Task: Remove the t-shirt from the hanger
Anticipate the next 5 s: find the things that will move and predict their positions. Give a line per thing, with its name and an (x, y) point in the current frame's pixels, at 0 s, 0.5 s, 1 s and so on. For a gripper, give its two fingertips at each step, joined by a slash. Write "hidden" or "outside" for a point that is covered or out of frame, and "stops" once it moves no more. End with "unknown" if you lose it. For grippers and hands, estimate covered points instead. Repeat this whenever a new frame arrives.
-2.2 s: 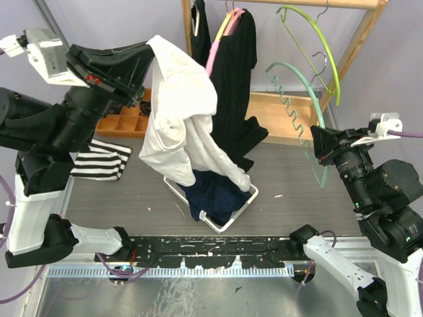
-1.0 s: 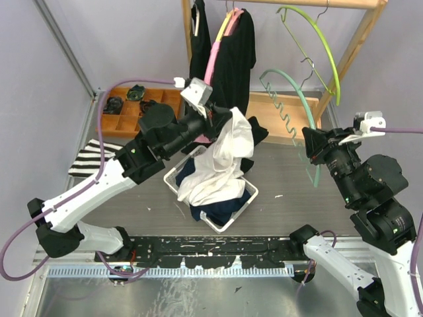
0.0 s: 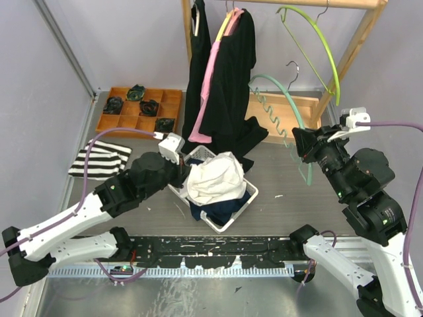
mint green hanger: (285, 121) (284, 121) (282, 120) (282, 120) (282, 119) (281, 113) (286, 89) (286, 62) (291, 52) (295, 51) (295, 51)
robot's left gripper: (193, 167)/(193, 167) (189, 177)/(189, 177) (182, 176)/(184, 177) (170, 152)/(189, 160) (200, 165)/(216, 176) (204, 177)/(219, 187) (204, 180)/(220, 189) (200, 180)/(216, 190) (193, 170)/(210, 181) (180, 165)/(198, 176) (174, 162)/(193, 172)
robot's right gripper: (294, 126)/(297, 126) (292, 125)/(296, 125) (291, 125)/(294, 124) (291, 125)/(294, 124) (290, 123)/(294, 123) (289, 116)/(292, 116) (289, 91)/(292, 91) (294, 58)/(298, 59) (295, 54)/(299, 54) (298, 49)/(302, 50) (301, 49)/(305, 50)

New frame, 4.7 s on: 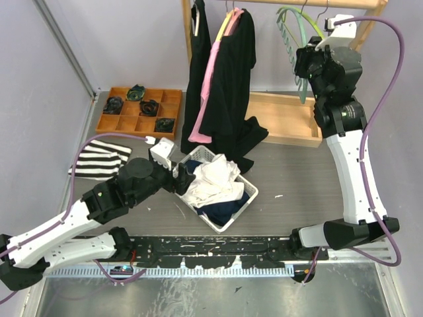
black printed t-shirt: (231, 96) (231, 96) (231, 96) (231, 96) (231, 96) (232, 96) (233, 96) (233, 96) (237, 97) (241, 97) (243, 97)
pink hanger: (228, 44) (228, 44) (228, 44) (228, 44) (228, 44) (228, 44) (229, 44) (229, 44) (232, 44) (235, 44) (239, 43)
robot's left gripper: (177, 164)/(196, 175) (170, 160)/(190, 170) (165, 154)/(189, 163) (165, 151)/(189, 160) stops
robot's right gripper: (300, 49)/(304, 49) (298, 57)/(302, 58) (314, 50)/(330, 52) (289, 48)/(305, 49) (235, 63)/(252, 61) (219, 61)/(236, 61) (215, 56)/(232, 56) (219, 57)/(235, 58) (227, 59)/(240, 60) (233, 52)/(244, 53) (237, 53)/(241, 53)

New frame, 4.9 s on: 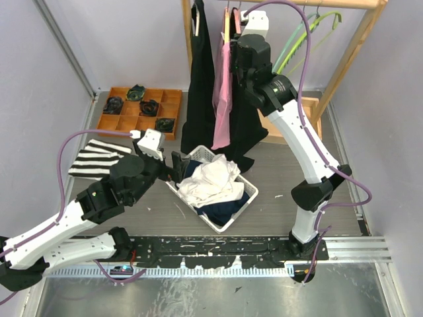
black printed t-shirt: (243, 97) (245, 97) (252, 96) (255, 99) (262, 110) (269, 121) (274, 132) (277, 137) stops
pink hanger: (238, 44) (244, 43) (254, 40) (256, 52) (267, 66) (276, 81) (282, 95) (285, 100) stops
robot's left gripper: (165, 149)/(189, 158) (166, 148)/(190, 157) (171, 146)/(195, 156) (173, 142)/(197, 154) (191, 117)/(215, 132) (220, 89)/(246, 105) (242, 78)/(269, 93) (251, 69)/(275, 80) (269, 78)/(269, 78) (282, 101)/(282, 101) (267, 84)/(287, 112)
robot's right gripper: (236, 53)/(242, 53) (239, 54)/(243, 54) (253, 50)/(258, 50) (256, 67)/(261, 67) (277, 89)/(281, 88) (289, 111)/(293, 110) (291, 126)/(295, 125) (297, 132)/(301, 130) (300, 133)/(304, 132) (298, 131)/(302, 130) (296, 129)/(300, 128)

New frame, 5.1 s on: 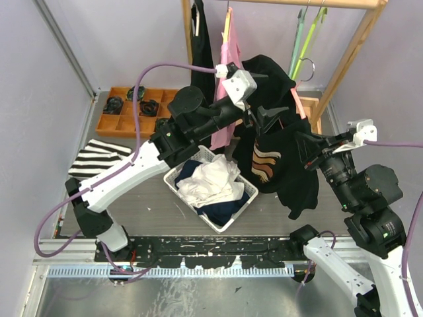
black printed t-shirt: (276, 139) (276, 139) (276, 140) (274, 140) (270, 138) (264, 135) (261, 133) (259, 131) (257, 129) (255, 125) (251, 127)
pink hanger: (284, 100) (282, 100) (281, 101) (279, 102) (275, 99) (269, 93) (264, 88) (262, 87) (260, 86) (258, 84) (260, 93)
robot's left gripper: (270, 78)/(290, 107) (287, 71)/(304, 96) (291, 75)/(302, 91) (297, 84)/(299, 87) (293, 85)/(293, 85) (274, 59)/(274, 59) (265, 49)/(265, 49) (262, 48)/(262, 48) (257, 44)/(257, 44) (252, 37)/(252, 37) (253, 50)/(253, 50)
robot's right gripper: (296, 129)/(300, 129) (294, 130)/(298, 129) (292, 131)/(296, 130) (290, 132)/(294, 131) (286, 132)/(300, 128) (285, 139)/(300, 134) (280, 152)/(294, 147) (283, 157)/(283, 157) (286, 160)/(286, 160) (284, 162)/(284, 162) (287, 157)/(297, 156)

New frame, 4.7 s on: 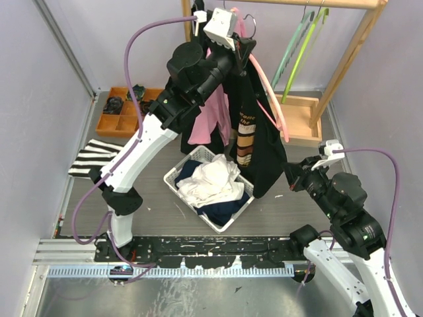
black printed t-shirt: (253, 124) (249, 130) (248, 132) (250, 132) (251, 132) (252, 131) (255, 130) (257, 130) (257, 131) (257, 131) (256, 127)
pink hanger: (258, 84) (262, 101) (268, 111) (275, 117) (277, 118) (279, 119) (285, 121) (288, 126) (289, 126) stops
robot's left gripper: (253, 39)/(253, 39) (258, 62)/(258, 62) (273, 80)/(273, 80) (277, 85)/(277, 85) (279, 85)/(279, 85) (286, 85)/(286, 85) (291, 84)/(297, 88) (272, 91)/(286, 103) (260, 98)/(276, 113) (267, 105)/(275, 113) (266, 93)/(266, 93)
robot's right gripper: (282, 162)/(283, 162) (305, 143)/(318, 142) (284, 125)/(298, 123) (279, 123)/(294, 120) (280, 124)/(289, 122) (284, 125)/(288, 125) (290, 127)/(294, 126) (294, 130)/(298, 130) (295, 128)/(299, 127) (294, 128)/(298, 128) (299, 130)/(303, 129)

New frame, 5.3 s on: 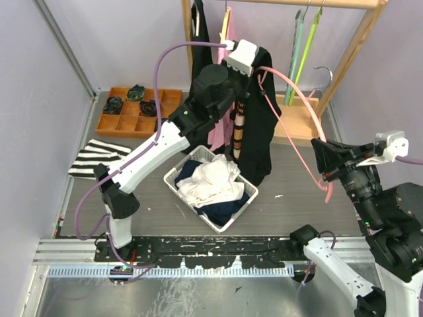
black printed t-shirt: (253, 118) (250, 121) (246, 122) (242, 123) (238, 123) (214, 134) (208, 136) (200, 134) (187, 129) (193, 136) (200, 145)
pink hanger: (297, 124) (309, 124) (310, 118) (306, 110) (287, 92) (277, 63) (277, 54) (276, 51) (276, 51) (274, 50) (272, 48)
robot's left gripper: (252, 67)/(252, 67) (249, 72)/(249, 72) (239, 90)/(239, 90) (235, 83)/(235, 83) (231, 85)/(231, 85) (205, 81)/(205, 81) (193, 80)/(193, 80) (180, 78)/(180, 78) (152, 62)/(152, 62) (147, 58)/(147, 58) (195, 75)/(195, 75)
robot's right gripper: (313, 135)/(317, 134) (330, 139)/(334, 138) (327, 127)/(331, 127) (315, 115)/(319, 115) (294, 92)/(298, 92) (282, 63)/(286, 63) (282, 51)/(286, 51) (282, 49)/(285, 49) (281, 49)/(285, 49) (283, 49)/(300, 50) (293, 55)/(314, 56)

